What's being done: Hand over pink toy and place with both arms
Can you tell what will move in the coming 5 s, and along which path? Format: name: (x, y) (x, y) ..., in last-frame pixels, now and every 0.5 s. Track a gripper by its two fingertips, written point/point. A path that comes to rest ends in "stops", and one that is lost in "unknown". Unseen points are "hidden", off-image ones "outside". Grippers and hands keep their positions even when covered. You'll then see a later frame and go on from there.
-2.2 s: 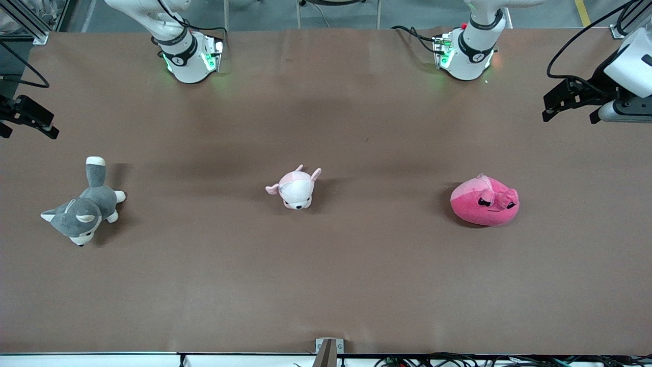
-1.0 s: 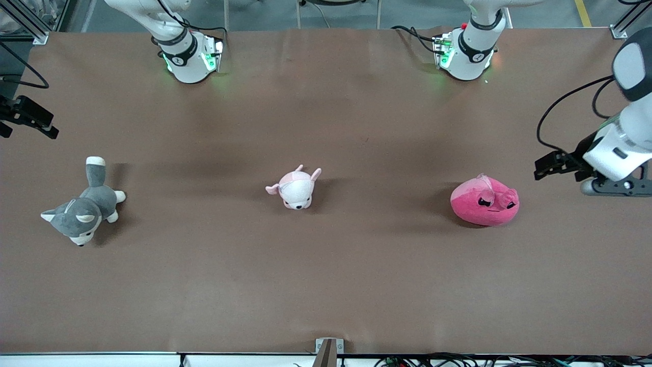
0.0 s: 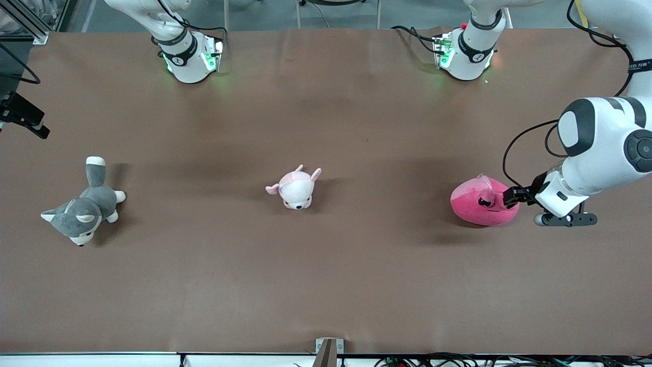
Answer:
bright pink round plush toy: (485, 201) (485, 201) (485, 201) (479, 196) (433, 176) (356, 159) (296, 160) (269, 157) (253, 152) (250, 152) (248, 150)
robot's left gripper: (505, 203)/(527, 203) (503, 198)/(521, 198) (507, 198)/(510, 198) (493, 180)/(495, 180) (441, 154)/(444, 154) (362, 141)/(365, 141) (292, 132)/(294, 132) (251, 136)/(253, 135) (246, 137)/(248, 136) (243, 133)/(245, 133) (241, 131)/(243, 130)
robot's right gripper: outside/(45, 135) (10, 140)/(54, 142) (17, 141)/(59, 142) (8, 138)/(52, 139) (27, 134)/(69, 133) (117, 133)/(134, 128) (176, 131)/(190, 126) (205, 129)/(219, 124) (217, 137)/(231, 132) (217, 144)/(233, 139) (213, 151)/(230, 146)

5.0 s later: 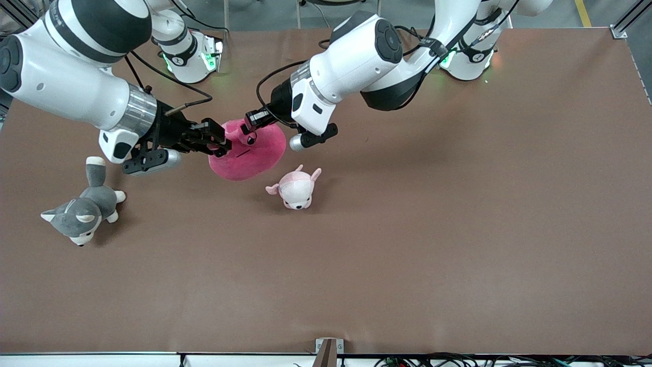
bright pink round plush toy: (248, 150) (238, 155) (228, 160) (218, 165) (207, 177) (196, 188) (186, 199) (183, 200) stops
robot's left gripper: (241, 130)/(243, 130) (240, 129)/(242, 129) (240, 130)/(243, 129) (232, 132)/(254, 125) (275, 154)/(305, 144) (357, 174)/(389, 159) (429, 165)/(468, 154) (523, 135)/(569, 131) (541, 119)/(587, 118) (546, 105)/(592, 104) (544, 105)/(589, 105)
robot's right gripper: (213, 151)/(230, 146) (218, 150)/(229, 147) (224, 150)/(228, 149) (199, 160)/(202, 160) (161, 189)/(164, 189) (163, 196)/(165, 197) (164, 199)/(166, 199) (148, 210)/(159, 212) (75, 204)/(105, 208) (31, 188)/(69, 194) outside/(33, 165)

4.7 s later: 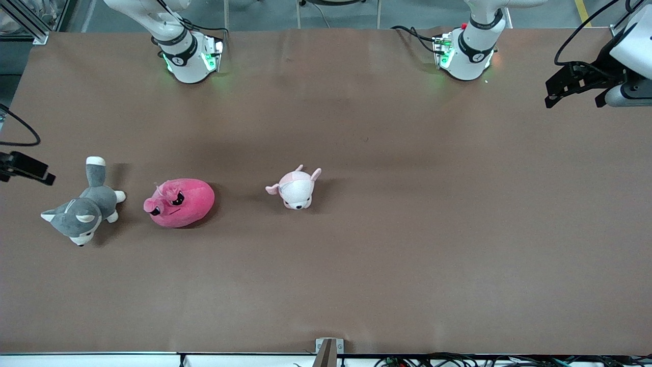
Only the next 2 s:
robot's right gripper: (11, 178)/(52, 181) outside/(23, 160) outside/(41, 144) (6, 131)/(48, 135) (7, 131)/(49, 134)

